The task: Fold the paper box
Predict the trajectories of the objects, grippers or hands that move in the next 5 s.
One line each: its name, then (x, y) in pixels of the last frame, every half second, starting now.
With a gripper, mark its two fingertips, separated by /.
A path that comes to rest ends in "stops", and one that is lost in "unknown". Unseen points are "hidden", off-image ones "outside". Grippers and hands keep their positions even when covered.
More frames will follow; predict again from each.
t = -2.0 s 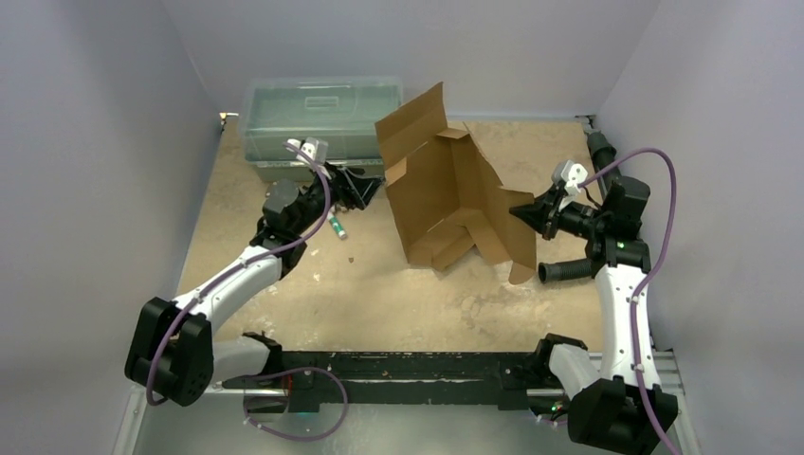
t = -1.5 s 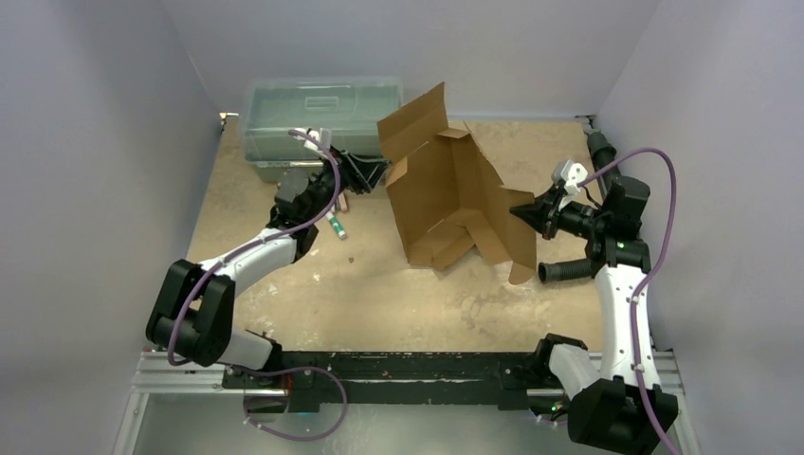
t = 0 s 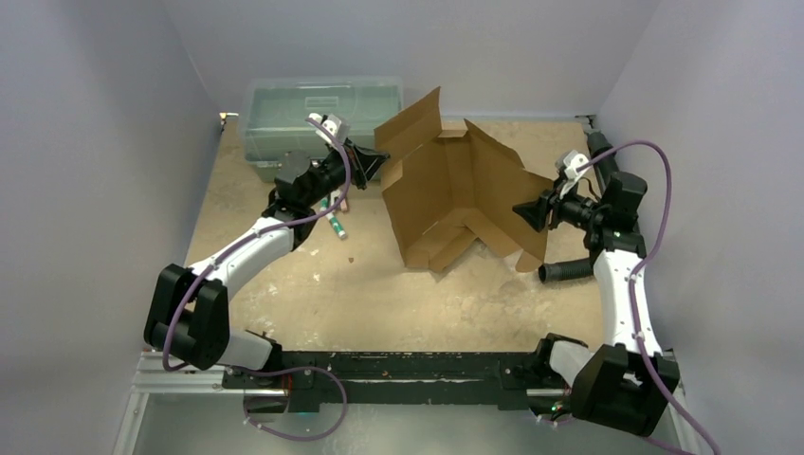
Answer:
brown cardboard box: (456, 191) (455, 191) (457, 177) (452, 208) (456, 211) (457, 217) (458, 223) (459, 219) (456, 216) (450, 220) (443, 224)
robot's left gripper: (388, 154)/(389, 155) (386, 156)/(387, 157) (377, 159)/(379, 160) (341, 180)/(361, 188) (303, 181)/(337, 183) (337, 185)/(363, 187) (358, 185)/(379, 189) (361, 196)/(381, 199) (361, 198)/(383, 201) stops
robot's right gripper: (514, 206)/(527, 192) (512, 201)/(516, 195) (527, 179)/(528, 178) (524, 196)/(524, 195) (527, 195)/(528, 194) (523, 198)/(524, 197) (519, 190)/(519, 189) (511, 187)/(511, 186) (505, 182)/(506, 181) (486, 182)/(487, 181) (471, 182)/(471, 181)

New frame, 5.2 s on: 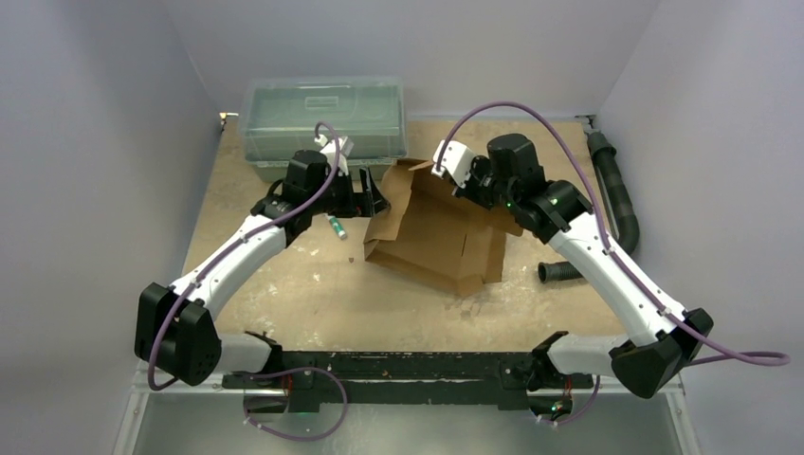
brown cardboard box: (440, 226) (443, 221) (447, 215) stops
robot's left gripper: (361, 205)/(388, 205) (342, 201)/(371, 200) (343, 230)/(355, 229) (383, 262)/(387, 261) (400, 239)/(401, 239) (400, 239)/(401, 239) (378, 246)/(382, 245) (369, 218)/(376, 222) (374, 215)/(377, 217) (381, 208)/(382, 208) (377, 202)/(378, 203)
robot's right gripper: (469, 181)/(470, 180) (471, 182)/(471, 181) (482, 177)/(482, 176) stops

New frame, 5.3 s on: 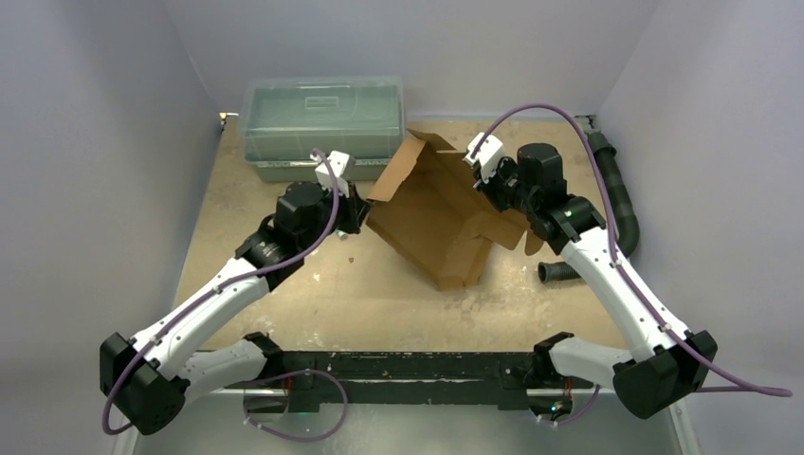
brown cardboard box: (445, 210) (443, 213) (441, 218) (434, 222) (427, 225) (433, 221) (441, 213) (448, 202) (442, 194) (439, 188) (433, 190)
robot's left gripper: (369, 203)/(372, 204) (351, 198)/(370, 204) (361, 188)/(382, 193) (362, 199)/(383, 203) (355, 207)/(376, 210) (345, 197)/(372, 202) (335, 215)/(358, 217) (377, 239)/(394, 237) (381, 211)/(383, 210) (363, 187)/(365, 187) (357, 183)/(359, 182)
robot's right gripper: (483, 182)/(484, 182) (482, 182)/(483, 182) (474, 183)/(474, 182) (464, 180)/(465, 179) (453, 185)/(453, 184) (454, 182)/(454, 182) (475, 177)/(475, 177) (493, 180)/(494, 179) (492, 185)/(493, 184) (482, 189)/(483, 189) (473, 198)/(474, 197)

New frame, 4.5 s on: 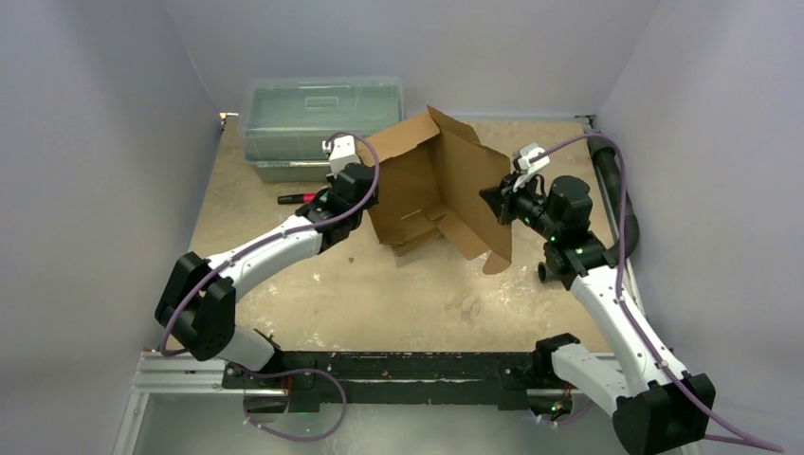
brown cardboard box: (438, 187) (432, 190) (429, 191) (425, 192) stops
robot's left gripper: (362, 187)/(364, 186) (358, 183)/(359, 182) (363, 192)/(371, 190) (361, 199)/(374, 196) (361, 205)/(375, 203) (367, 204)/(374, 203) (347, 187)/(368, 192) (341, 188)/(371, 184) (346, 184)/(374, 171) (354, 181)/(373, 170) (354, 173)/(365, 168)
robot's right gripper: (481, 190)/(482, 189) (473, 198)/(474, 197) (472, 200)/(473, 200) (470, 206)/(471, 206) (472, 206)/(472, 205) (472, 205)/(473, 204) (473, 203)/(474, 202) (473, 203)/(474, 202) (472, 203)/(472, 203) (471, 204)/(471, 203) (465, 209)/(466, 208)

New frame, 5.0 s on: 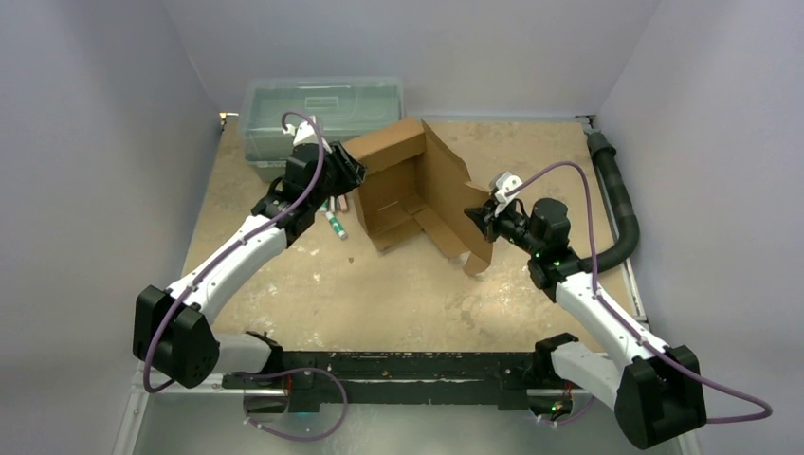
robot's left gripper: (353, 172)/(364, 168) (351, 172)/(363, 168) (346, 156)/(360, 155) (348, 156)/(363, 159) (343, 144)/(359, 151) (345, 142)/(361, 152) (342, 136)/(363, 151) (342, 129)/(365, 149) (357, 136)/(368, 151) (356, 134)/(361, 140) (354, 140)/(355, 142)

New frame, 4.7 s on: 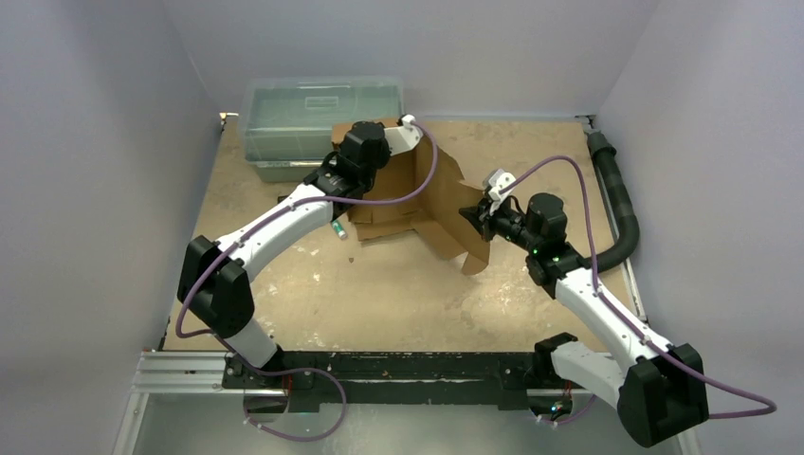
brown cardboard box: (412, 192) (429, 187) (435, 208) (440, 228) (437, 228) (434, 227) (431, 226) (429, 226) (427, 227) (430, 231) (432, 235)
robot's left gripper: (356, 135)/(358, 137) (354, 152)/(355, 153) (365, 210)/(367, 211) (369, 243)/(371, 243) (369, 246)/(371, 246) (365, 240)/(373, 240) (361, 226)/(375, 227) (356, 216)/(374, 216) (362, 215)/(373, 215) (366, 226)/(367, 226) (363, 233)/(365, 233)
robot's right gripper: (459, 209)/(460, 209) (468, 189)/(468, 188) (464, 187)/(467, 182) (451, 205)/(463, 181) (454, 193)/(454, 192) (452, 201)/(452, 200) (450, 198)/(451, 198) (449, 200)/(449, 199) (448, 201)/(448, 200) (447, 205)/(447, 204) (445, 208)/(448, 200)

